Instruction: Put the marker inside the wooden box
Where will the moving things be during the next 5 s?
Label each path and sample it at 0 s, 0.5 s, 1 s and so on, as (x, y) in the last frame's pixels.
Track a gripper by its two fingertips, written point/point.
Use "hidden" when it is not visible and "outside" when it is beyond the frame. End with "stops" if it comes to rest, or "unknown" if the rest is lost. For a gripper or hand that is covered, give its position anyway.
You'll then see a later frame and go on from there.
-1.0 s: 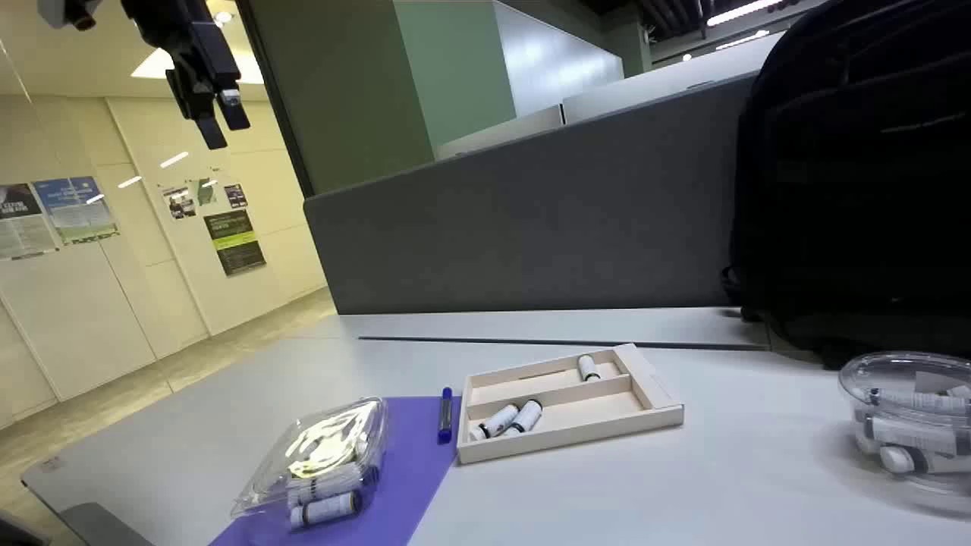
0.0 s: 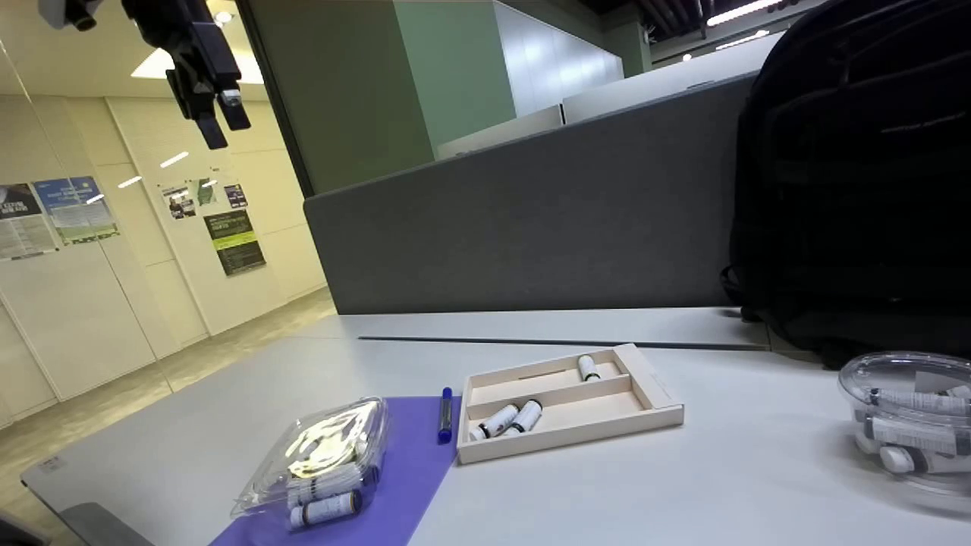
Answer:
gripper: (243, 127)/(221, 145) (265, 139)/(233, 158) (351, 167)/(301, 182) (402, 189)/(362, 205) (404, 191)/(364, 207) (444, 236)/(398, 254) (452, 309)/(400, 317) (453, 355)/(398, 357) (464, 377)/(409, 386) (457, 379)/(404, 395) (458, 384)/(406, 400)

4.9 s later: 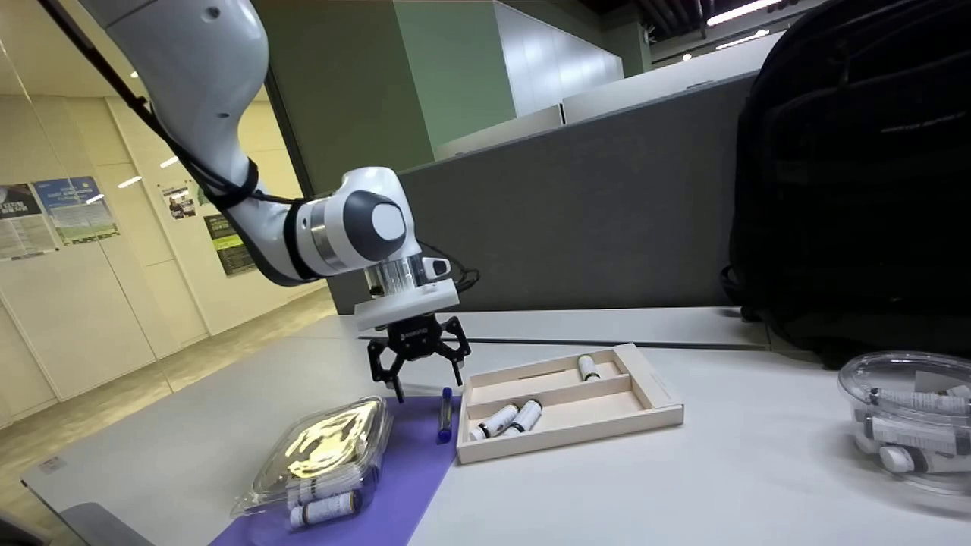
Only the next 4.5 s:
blue marker: (446, 414) (446, 414) (445, 414) (440, 415) (436, 404) (450, 349) (482, 329) (495, 355) (493, 373) (486, 376)
gripper: (458, 382)/(405, 399) (458, 388)/(408, 406) (456, 394)/(406, 413) (444, 400)/(420, 410) (438, 390)/(427, 395) (449, 332)/(440, 337) (480, 309)/(471, 314) (495, 339)/(486, 344) (490, 354)/(481, 359) (490, 354)/(469, 364)

